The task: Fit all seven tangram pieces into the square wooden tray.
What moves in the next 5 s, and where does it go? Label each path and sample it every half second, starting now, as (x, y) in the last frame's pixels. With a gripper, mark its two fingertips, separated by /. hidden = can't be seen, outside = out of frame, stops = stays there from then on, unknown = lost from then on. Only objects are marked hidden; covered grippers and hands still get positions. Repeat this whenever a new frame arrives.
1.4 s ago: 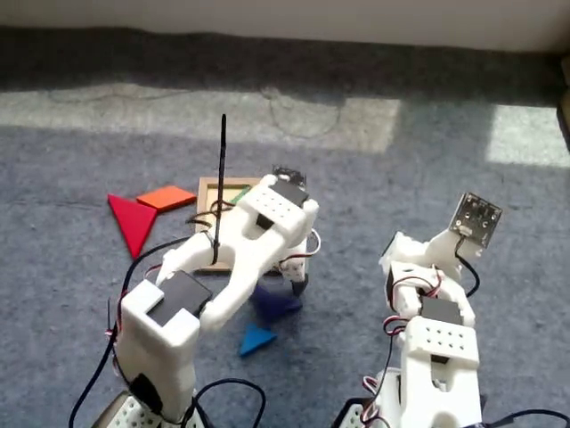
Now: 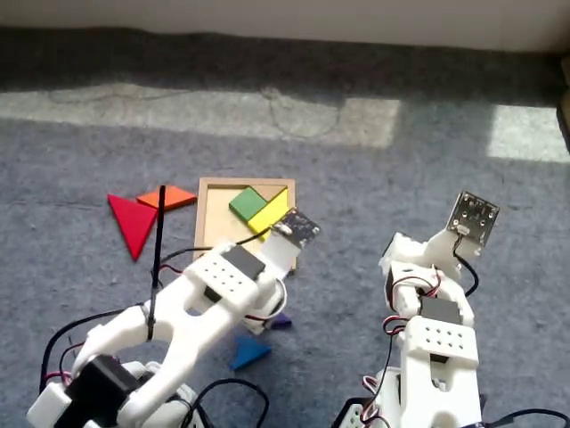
purple triangle: (272, 318) (268, 312) (264, 306) (261, 302) (263, 302) (265, 303) (261, 331) stops
left gripper: (243, 310)/(265, 331) (242, 307)/(266, 318) (240, 304)/(267, 305) (239, 301)/(268, 295) (240, 302)/(270, 297) (241, 302)/(273, 299) (242, 304)/(262, 297) (230, 287)/(247, 287) (134, 284)/(152, 282) (108, 289)/(124, 282) (93, 292)/(107, 282)
right gripper: (414, 272)/(400, 265) (414, 272)/(400, 265) (414, 272)/(400, 265) (414, 272)/(400, 265) (414, 272)/(400, 265) (414, 272)/(400, 265) (414, 272)/(400, 265) (414, 272)/(400, 265) (414, 272)/(400, 265) (350, 282)/(330, 295) (306, 293)/(283, 317)

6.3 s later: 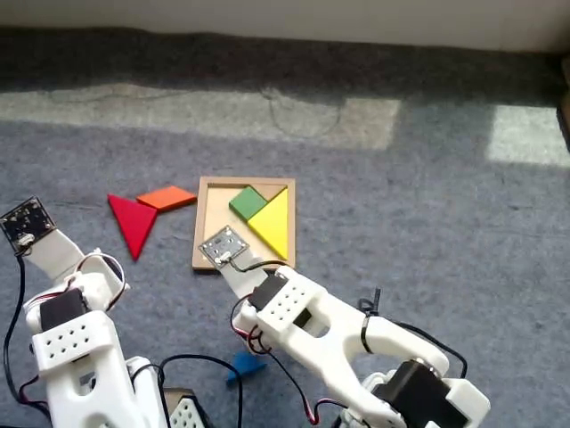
purple triangle: hidden hidden (228, 214) hidden hidden hidden (219, 215) (213, 210) hidden hidden hidden
square wooden tray: (244, 224) (244, 224) (244, 224) (244, 224) (244, 224) (244, 224) (242, 223) (236, 220) stops
right gripper: (273, 323)/(256, 340) (273, 307)/(255, 322) (250, 239)/(229, 245) (241, 220)/(219, 221) (242, 220)/(221, 220) (251, 225)/(231, 232) (250, 227)/(232, 238) (237, 225)/(221, 236) (230, 222)/(212, 237) (228, 220)/(205, 239) (211, 208)/(195, 221)

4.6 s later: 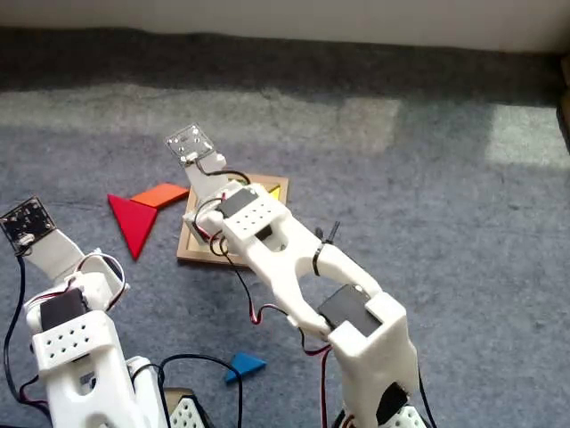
left gripper: (93, 292)/(107, 282) (93, 292)/(107, 282) (93, 292)/(107, 281) (93, 292)/(107, 281) (93, 292)/(107, 281) (90, 292)/(104, 281) (86, 293)/(99, 281) (81, 293)/(94, 281) stops
right gripper: (228, 219)/(204, 239) (209, 207)/(194, 219) (205, 205)/(191, 217) (207, 207)/(193, 220) (210, 211)/(196, 223) (219, 215)/(205, 226) (231, 219)/(217, 229) (244, 223)/(229, 232) (254, 256)/(237, 266) (259, 255)/(239, 265) (258, 255)/(237, 263)

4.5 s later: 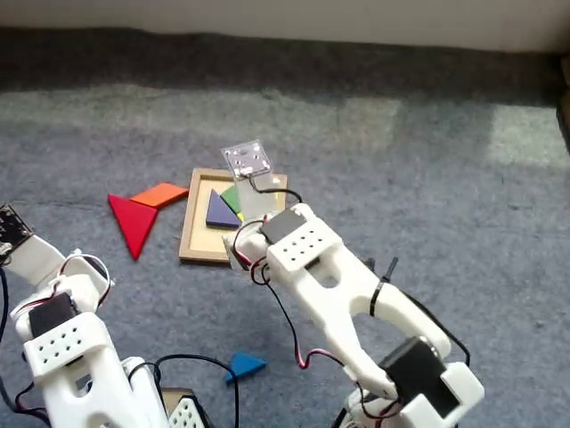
purple triangle: (220, 213) (220, 213) (230, 229) (265, 251) (272, 256) (272, 255) hidden hidden hidden hidden hidden
square wooden tray: (234, 218) (234, 218) (247, 227) (279, 249) (286, 253) stops
green square: (238, 199) (238, 199) (240, 206) (274, 227) hidden hidden hidden hidden hidden hidden hidden
large yellow triangle: (264, 218) (264, 218) (271, 220) (305, 240) (313, 243) stops
small brown triangle: hidden hidden (256, 191) (291, 210) (298, 214) (298, 213) (298, 213) hidden hidden (298, 213) hidden
right gripper: (259, 255)/(239, 265) (258, 255)/(237, 263) (290, 254)/(273, 261) (331, 281)/(313, 287) (318, 282)/(298, 293) (290, 276)/(268, 294) (272, 264)/(249, 283) (269, 254)/(247, 272) (269, 261)/(249, 278) (270, 268)/(252, 284) (272, 268)/(256, 282)

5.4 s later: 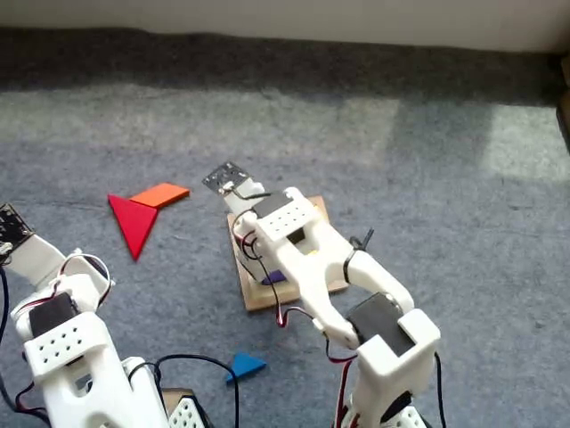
purple triangle: (275, 271) (271, 261) (250, 223) (241, 215) (252, 237) (252, 240) (251, 238) (249, 232) (247, 226) stops
left gripper: (81, 293)/(94, 281) (81, 293)/(94, 281) (81, 293)/(94, 281) (81, 293)/(94, 281) (81, 293)/(94, 281) (81, 293)/(94, 281) (82, 293)/(96, 281) (84, 292)/(97, 280) (85, 291)/(99, 280) (89, 289)/(104, 280) (94, 286)/(110, 280)
right gripper: (275, 264)/(261, 277) (275, 252)/(258, 259) (267, 226)/(250, 222) (265, 218)/(249, 208) (273, 225)/(259, 215) (287, 231)/(268, 224) (302, 237)/(281, 232) (318, 244)/(297, 238) (334, 250)/(313, 245) (351, 269)/(329, 264) (367, 290)/(345, 287)

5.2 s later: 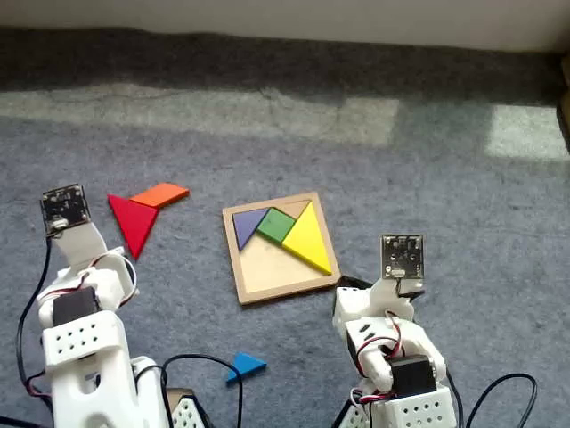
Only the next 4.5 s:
orange parallelogram: (159, 195) (159, 195) (159, 195) (160, 195) (160, 195) (161, 195) (182, 206) (209, 219) (233, 242) (247, 265)
large red triangle: (133, 222) (133, 222) (133, 222) (133, 222) (132, 222) (131, 221) (130, 226) (129, 233) stops
left gripper: (96, 285)/(112, 280) (103, 266)/(130, 268) (109, 246)/(148, 256) (117, 227)/(163, 244) (133, 208)/(170, 226) (148, 188)/(176, 209) (176, 194)/(200, 214) (206, 206)/(229, 224) (234, 227)/(256, 245) (248, 249)/(269, 266)

